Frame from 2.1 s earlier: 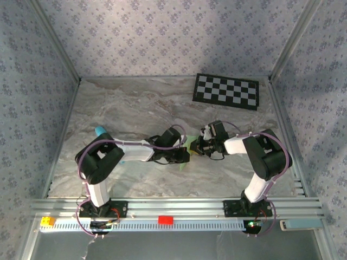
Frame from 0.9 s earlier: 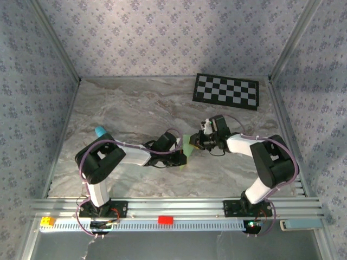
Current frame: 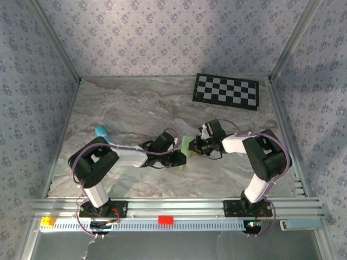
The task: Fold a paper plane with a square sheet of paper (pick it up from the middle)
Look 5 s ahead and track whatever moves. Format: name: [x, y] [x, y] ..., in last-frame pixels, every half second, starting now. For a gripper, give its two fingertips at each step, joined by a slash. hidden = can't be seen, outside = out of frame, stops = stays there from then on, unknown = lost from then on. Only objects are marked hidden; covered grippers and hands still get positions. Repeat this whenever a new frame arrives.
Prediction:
robot's left gripper: [185, 163]/[187, 162] [188, 154]/[191, 154] [186, 161]/[186, 161] [185, 163]/[185, 163] [185, 163]/[185, 163] [185, 163]/[185, 163] [185, 163]/[185, 163] [185, 163]/[185, 163] [184, 164]/[184, 164] [190, 153]/[191, 153] [188, 159]/[189, 159]
robot's right gripper: [188, 149]/[189, 149] [188, 149]/[189, 149] [188, 149]/[189, 150] [189, 141]/[190, 142] [186, 150]/[187, 150] [192, 143]/[193, 144] [197, 134]/[198, 135] [187, 145]/[188, 145] [191, 149]/[191, 149] stops

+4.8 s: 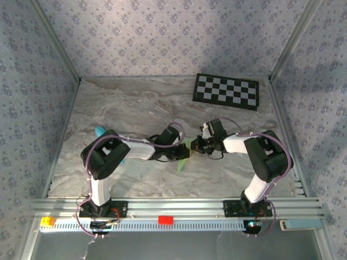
robot's left gripper: [189, 157]/[190, 156] [185, 165]/[186, 165] [182, 171]/[183, 171] [180, 175]/[180, 175] [178, 176]/[178, 176] [182, 158]/[184, 157] [188, 157]/[188, 157] [186, 160]/[186, 160] stops
robot's right gripper: [191, 148]/[191, 148] [190, 149]/[190, 149] [190, 149]/[191, 149] [190, 149]/[190, 149] [190, 149]/[190, 149] [190, 149]/[190, 149] [191, 148]/[191, 148] [193, 140]/[193, 140] [190, 146]/[190, 146] [196, 139]/[196, 139] [198, 135]/[198, 135]

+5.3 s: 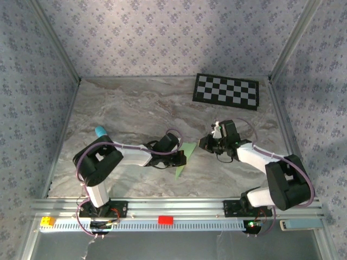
green paper: [185, 155] [184, 156] [184, 157] [184, 157] [185, 157] [181, 156] [175, 154] [168, 152] [163, 154] stops
robot's left gripper: [186, 162]/[186, 162] [179, 154]/[181, 154] [173, 162]/[176, 161] [176, 164]/[179, 163] [179, 164]/[183, 163] [181, 164]/[184, 163] [183, 164]/[183, 164] [169, 155]/[169, 155] [162, 155]/[162, 155] [164, 157]/[164, 157] [164, 158]/[164, 158]
robot's right gripper: [198, 145]/[199, 145] [196, 152]/[197, 152] [193, 154]/[194, 155] [192, 157]/[194, 157] [189, 161]/[190, 161] [188, 161]/[189, 162] [188, 160]/[189, 161] [194, 154]/[196, 155] [196, 154]/[198, 155] stops

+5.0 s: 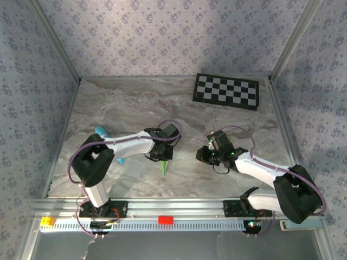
green paper: [164, 156] [164, 157] [165, 156] [168, 153] [168, 152] [169, 151] [169, 150] stops
robot's left gripper: [164, 158]/[164, 158] [164, 159]/[165, 159] [163, 159]/[166, 160] [165, 156]/[170, 156] [166, 155]/[171, 155] [165, 155]/[172, 154] [164, 155]/[172, 154] [164, 149]/[172, 149] [139, 143]/[156, 140] [104, 135]/[123, 127] [91, 132]/[111, 127]
robot's right gripper: [197, 156]/[199, 157] [197, 156]/[199, 157] [196, 156]/[198, 156] [197, 155]/[199, 156] [201, 152]/[203, 153] [203, 153]/[206, 154] [205, 153]/[208, 154] [211, 148]/[216, 150] [233, 134]/[249, 140] [239, 132]/[259, 136] [231, 124]/[250, 125]

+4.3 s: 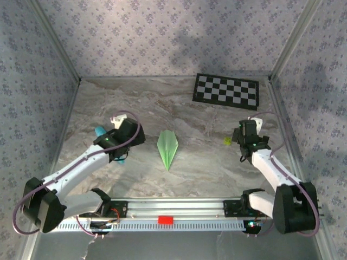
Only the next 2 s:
robot's left gripper: [118, 138]/[138, 133] [91, 133]/[111, 126] [94, 130]/[113, 126] [98, 126]/[116, 124] [98, 126]/[117, 124]
robot's right gripper: [241, 133]/[261, 138] [234, 127]/[253, 129] [230, 127]/[248, 127] stops

